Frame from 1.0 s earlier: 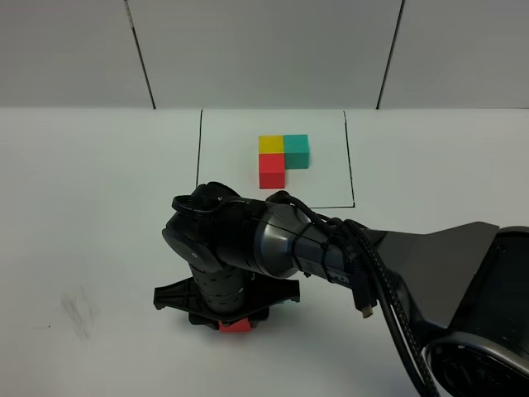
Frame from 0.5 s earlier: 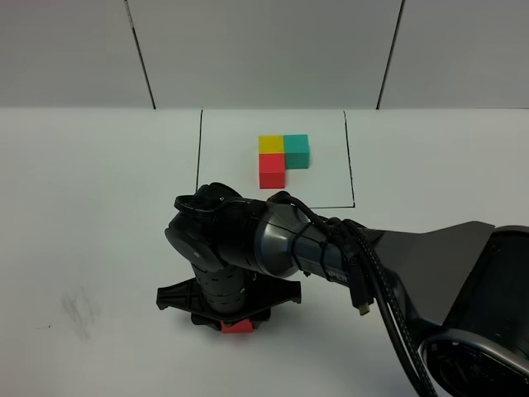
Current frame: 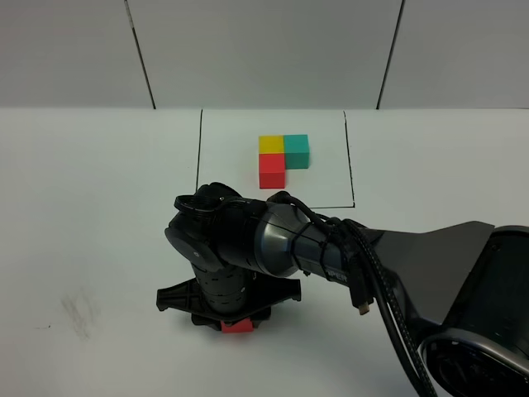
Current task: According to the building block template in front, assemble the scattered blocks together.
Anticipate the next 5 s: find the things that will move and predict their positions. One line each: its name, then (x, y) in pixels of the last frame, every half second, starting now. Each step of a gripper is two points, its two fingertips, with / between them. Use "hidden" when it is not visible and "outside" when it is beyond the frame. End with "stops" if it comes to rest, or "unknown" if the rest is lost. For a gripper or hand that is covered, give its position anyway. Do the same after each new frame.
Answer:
black robot gripper: (217, 323)/(256, 321) (217, 323)/(256, 322) (217, 323)/(256, 321) (220, 319)/(258, 317) (221, 318)/(259, 316) (221, 318)/(259, 316) (219, 315)/(261, 313) (216, 301)/(264, 298) (222, 265)/(269, 258) (276, 175)/(311, 159) (453, 95)/(471, 85)

